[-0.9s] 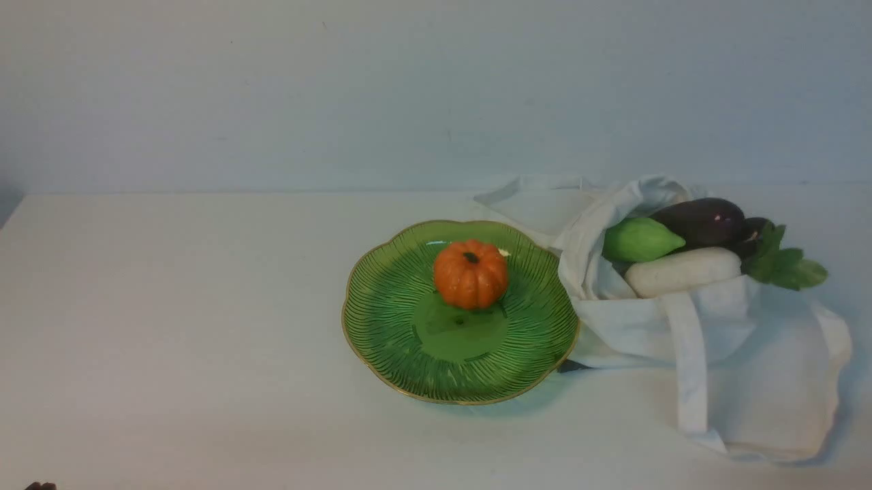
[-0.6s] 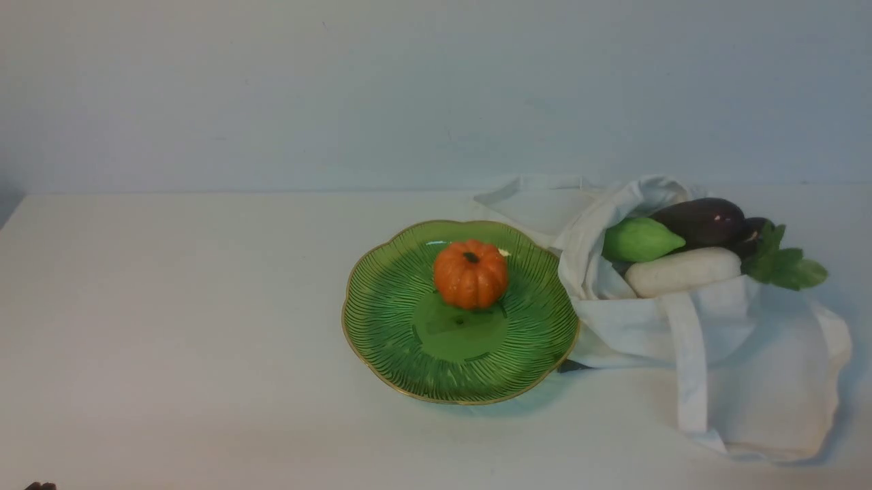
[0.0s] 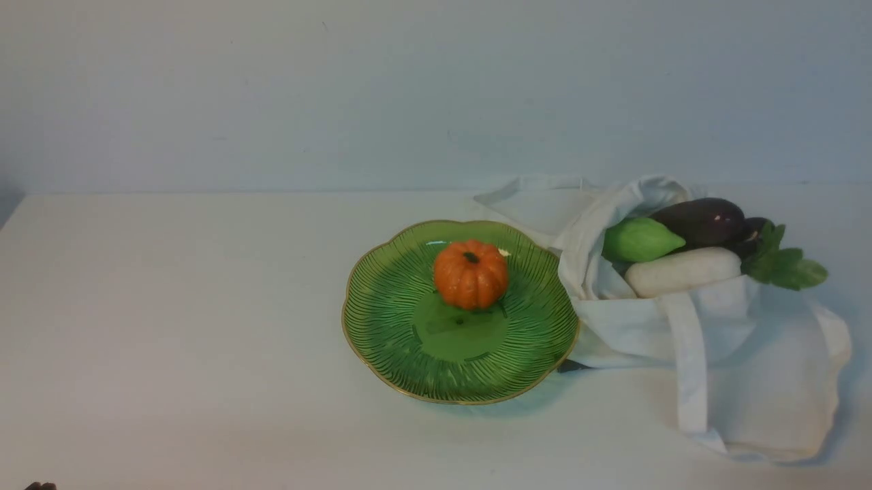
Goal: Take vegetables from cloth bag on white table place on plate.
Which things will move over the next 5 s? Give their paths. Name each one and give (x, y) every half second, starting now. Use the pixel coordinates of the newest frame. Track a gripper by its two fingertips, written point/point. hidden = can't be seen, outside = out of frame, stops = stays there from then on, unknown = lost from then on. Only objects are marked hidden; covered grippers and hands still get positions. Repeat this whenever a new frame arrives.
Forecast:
purple eggplant: (692, 225) (692, 225) (692, 225) (692, 225) (692, 225) (692, 225) (692, 225) (696, 234) (790, 178) (578, 262) (454, 320)
robot's right gripper: outside outside outside outside outside (724, 273)/(730, 273) (692, 199)/(738, 197) (686, 230)/(724, 228) (779, 168)/(829, 161) (532, 232)/(571, 224) (444, 317)/(480, 301)

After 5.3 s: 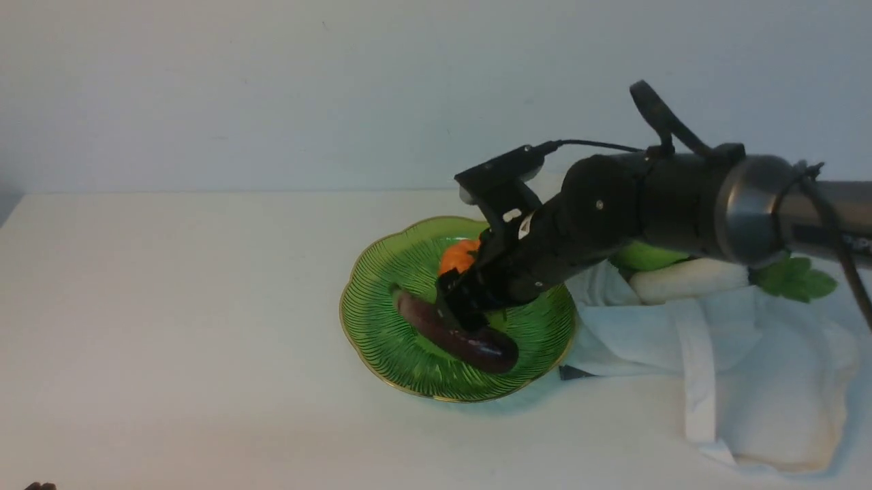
robot's right gripper: (442, 314)/(489, 286) (497, 65)/(532, 46) outside outside outside outside outside outside outside stops

